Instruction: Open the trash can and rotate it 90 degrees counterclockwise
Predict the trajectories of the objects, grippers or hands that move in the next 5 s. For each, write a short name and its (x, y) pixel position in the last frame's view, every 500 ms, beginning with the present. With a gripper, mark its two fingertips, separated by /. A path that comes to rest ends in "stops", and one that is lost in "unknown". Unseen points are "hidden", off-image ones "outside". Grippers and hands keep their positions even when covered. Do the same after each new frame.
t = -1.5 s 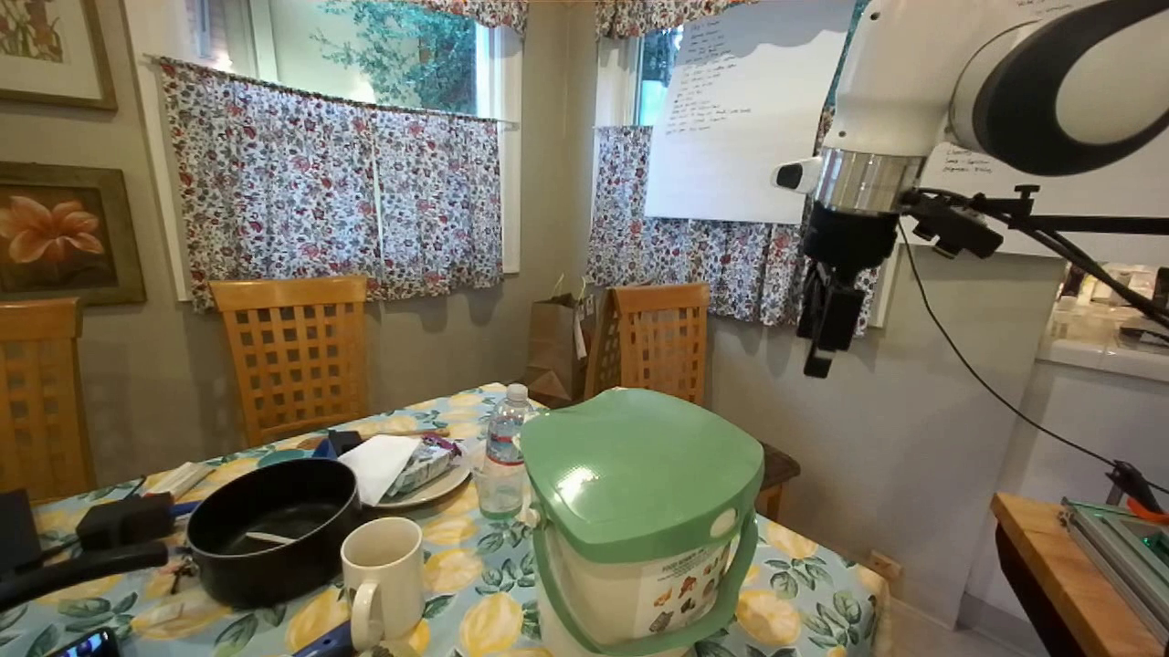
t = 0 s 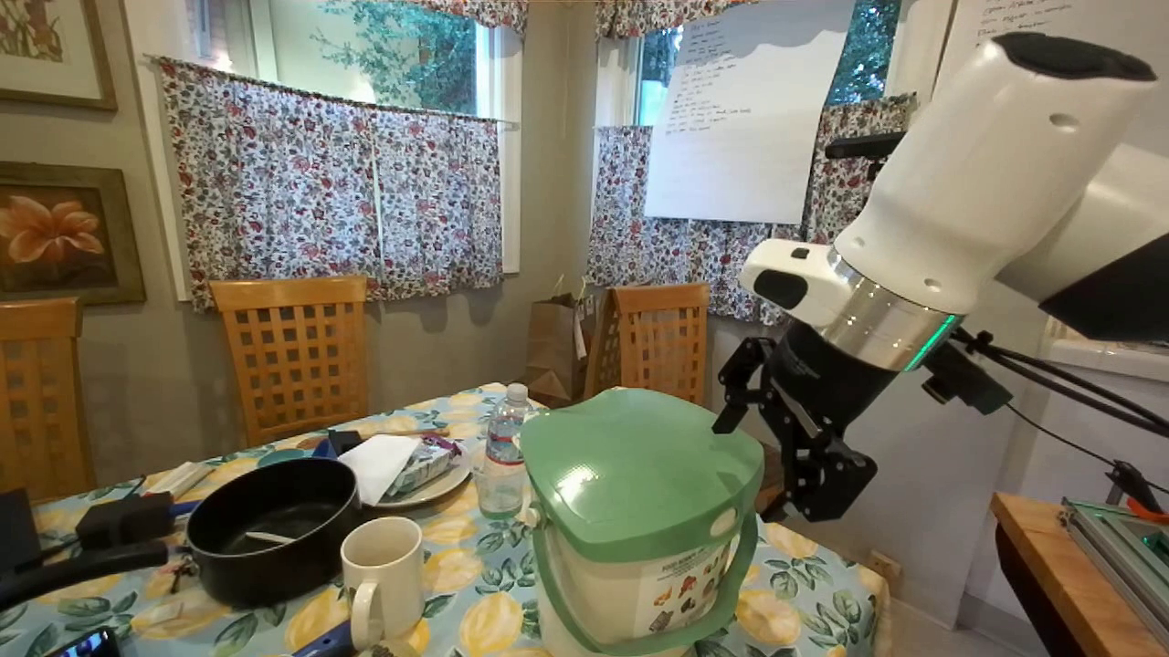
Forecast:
gripper: (720, 434)/(766, 515) (712, 442)/(753, 527) (707, 393)/(720, 467) (716, 379)/(712, 447) (719, 397)/(718, 474) (720, 431)/(728, 524) (705, 447)/(715, 547) (686, 448)/(692, 547) (682, 453)/(686, 553) (680, 444)/(680, 545) (677, 435)/(675, 536)

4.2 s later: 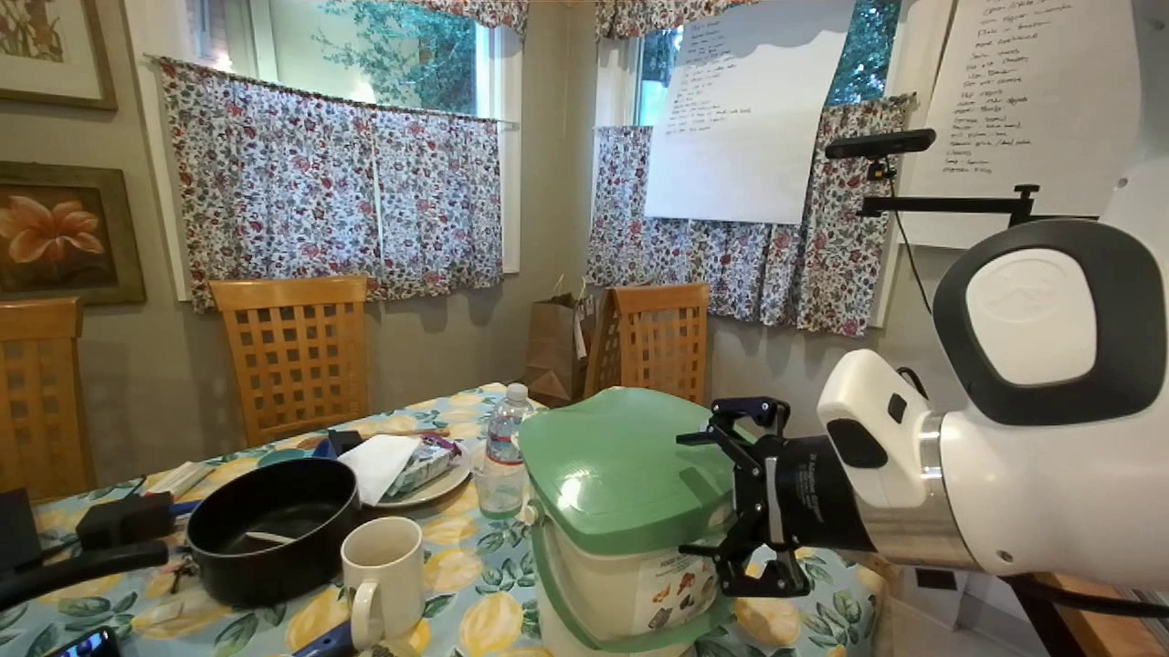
cream trash can with green lid: (641, 524) (639, 522) (637, 522) (639, 507) (635, 480) (632, 470) (630, 464) stops
gripper: (680, 448)/(682, 547) (679, 442)/(678, 543) (675, 414)/(669, 515) (687, 312)/(667, 401) (685, 249)/(659, 320) (669, 230)/(643, 290) (661, 208)/(632, 263) (664, 209)/(636, 260) (701, 214)/(669, 252) (760, 289)/(723, 313) (774, 345)/(744, 367)

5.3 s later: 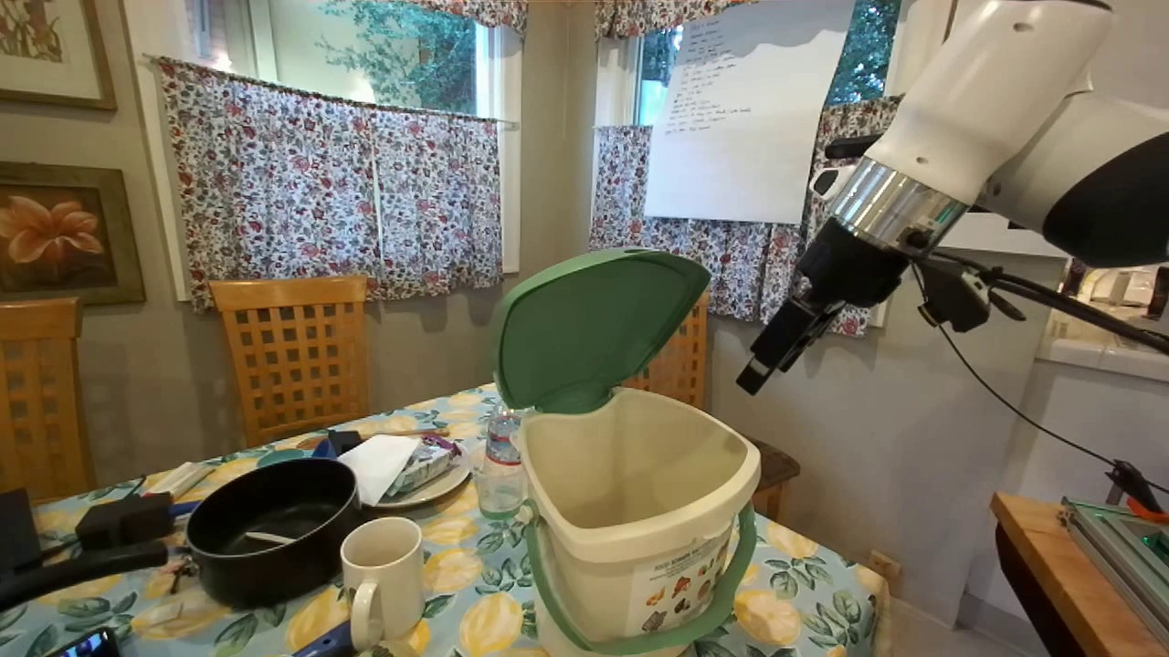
cream trash can with green lid: (628, 460) (628, 460) (628, 460) (628, 460) (628, 460) (629, 463) (634, 473) (634, 488) (656, 483) (679, 477) (688, 473)
gripper: (774, 367)/(744, 387) (779, 394)/(744, 411) (767, 434)/(720, 441) (753, 456)/(693, 455) (752, 465)/(689, 469) (759, 465)/(699, 476) (772, 468)/(715, 487) (752, 474)/(723, 484) (730, 461)/(720, 465) (722, 441)/(712, 444) (718, 423)/(706, 428)

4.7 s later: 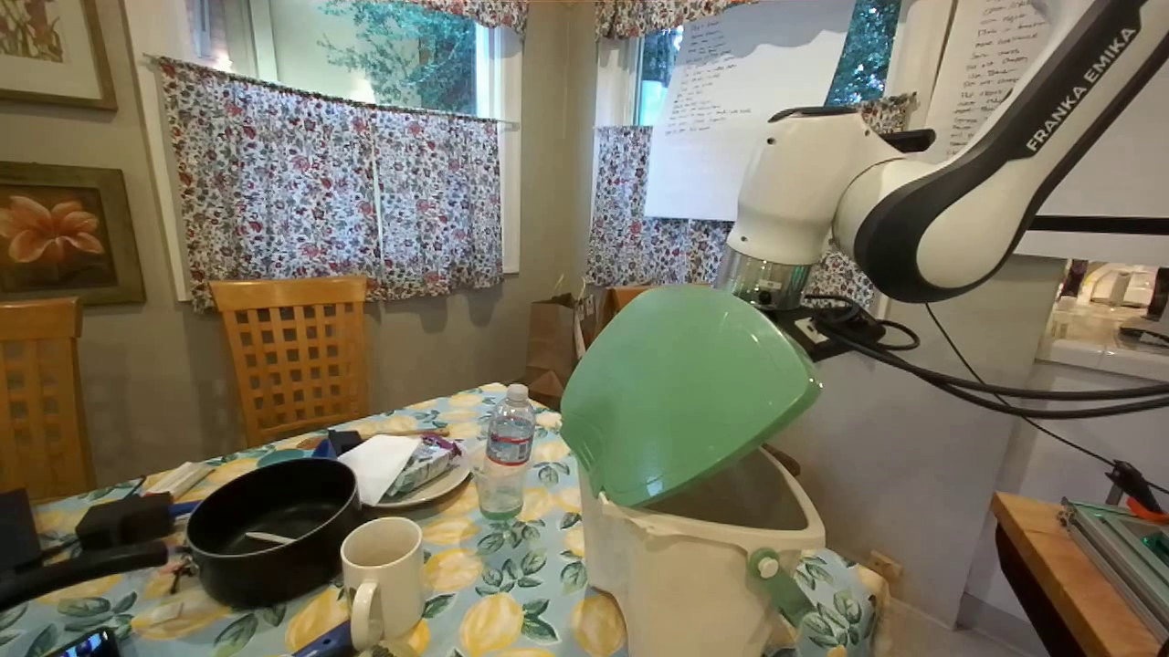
cream trash can with green lid: (690, 474) (687, 472) (687, 470) (687, 469) (686, 463) (690, 456) (689, 454) (688, 452) (686, 451) stops
gripper: (717, 429)/(708, 432) (720, 416)/(697, 425) (725, 401)/(681, 416) (727, 374)/(685, 388) (719, 339)/(677, 348) (709, 325)/(669, 334) (696, 312)/(658, 322) (686, 302)/(647, 311) (677, 312)/(637, 322) (657, 311)/(616, 321) (640, 312)/(597, 321)

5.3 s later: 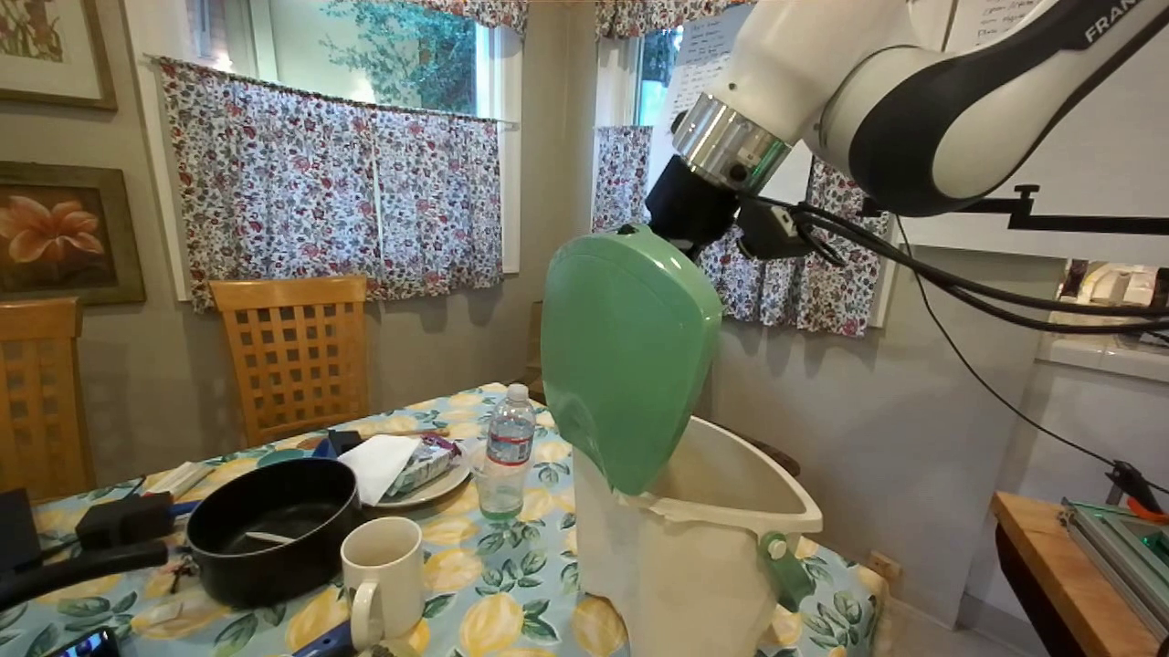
cream trash can with green lid: (676, 449) (673, 448) (669, 446) (667, 445) (664, 445) (666, 444) (669, 443) (673, 443) (678, 442) (645, 463) (672, 542)
gripper: (634, 310)/(591, 320) (624, 311)/(581, 323) (610, 312)/(567, 325) (606, 312)/(563, 325) (606, 314)/(563, 327) (617, 312)/(575, 326) (644, 309)/(602, 326) (664, 311)/(623, 329) (675, 310)/(635, 330) (690, 302)/(644, 319) (702, 296)/(654, 309)

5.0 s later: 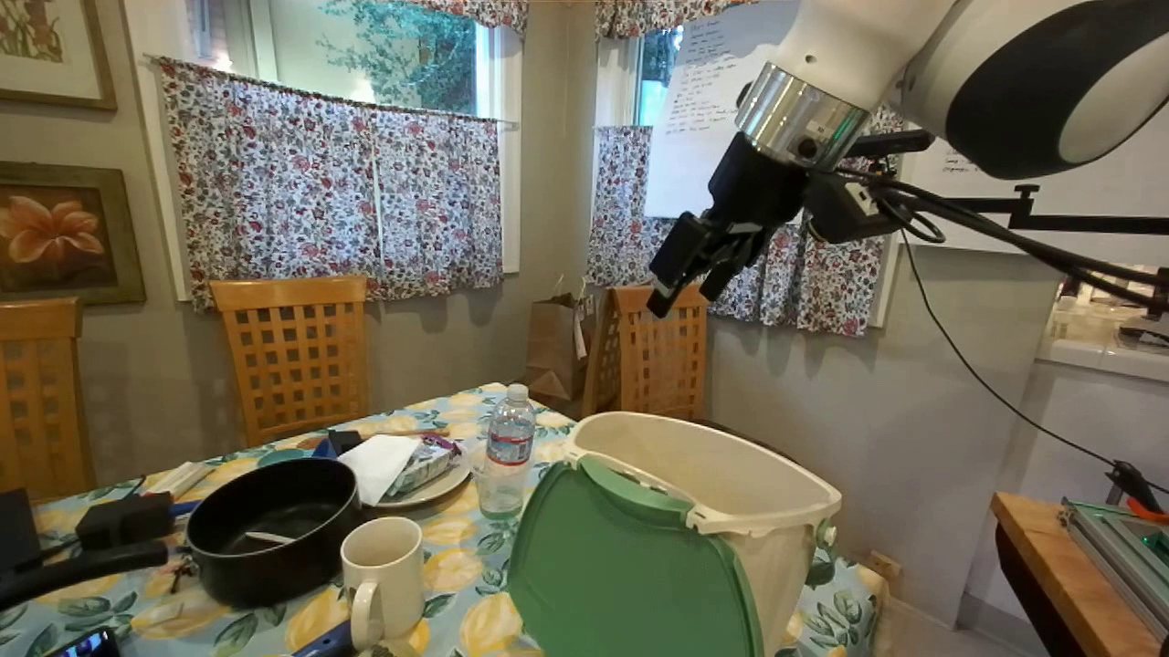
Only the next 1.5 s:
gripper: (702, 296)/(654, 309) (729, 313)/(683, 327) (795, 326)/(764, 341) (834, 300)/(818, 319)

